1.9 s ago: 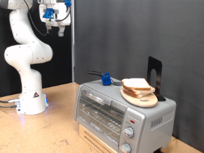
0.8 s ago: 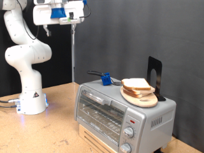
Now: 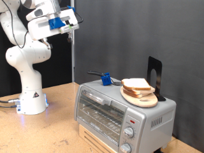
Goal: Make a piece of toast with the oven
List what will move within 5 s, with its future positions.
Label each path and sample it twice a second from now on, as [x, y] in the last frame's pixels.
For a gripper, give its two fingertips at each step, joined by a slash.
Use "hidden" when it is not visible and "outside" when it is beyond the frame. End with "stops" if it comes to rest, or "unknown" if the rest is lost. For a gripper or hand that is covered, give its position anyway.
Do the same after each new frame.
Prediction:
glass oven door with silver handle: [99, 116] [99, 116] [99, 116] [99, 116] [99, 116] [99, 116] [99, 116] [96, 117] [89, 123] [83, 132] [79, 140]
gripper: [52, 49]/[69, 43] [56, 54]/[74, 46] [62, 64]/[81, 57] [68, 69]/[84, 59] [72, 80]/[88, 70] [73, 84]/[89, 73] [75, 97]/[91, 87] [69, 102]/[86, 93] [49, 112]/[69, 105] [36, 129]/[57, 124] [32, 145]/[54, 140]

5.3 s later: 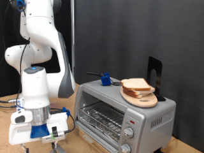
gripper: [30, 152]/[53, 147] [21, 151]/[44, 144] [34, 141]/[55, 130] [50, 118]/[67, 102] [68, 103]/[79, 85] [81, 89]/[87, 73] [86, 79]/[87, 64] [90, 73]/[87, 60] [97, 65]/[90, 57] [96, 58]/[94, 52] [94, 64]/[93, 58]

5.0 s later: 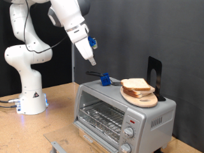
gripper: [94, 64]/[93, 58] [100, 64]/[99, 60] [101, 70]/[99, 65] [103, 77]/[102, 72] [104, 77]/[103, 72] [102, 79]/[102, 74] [106, 81]/[105, 75] [106, 83]/[105, 77] [107, 82]/[106, 75] [106, 84]/[106, 77] [107, 83]/[106, 77]

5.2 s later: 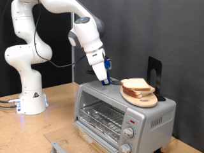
black-handled fork with blue grip block: [106, 77] [105, 76] [104, 73] [102, 78] [103, 81] stops
gripper: [107, 82]/[106, 78] [106, 80]/[105, 76] [104, 77]/[103, 73] [103, 82]/[103, 79] [105, 85]/[105, 81] [104, 85]/[103, 79] [101, 84]/[101, 78] [101, 84]/[102, 78] [102, 84]/[102, 79] [103, 85]/[103, 79] [104, 85]/[104, 81]

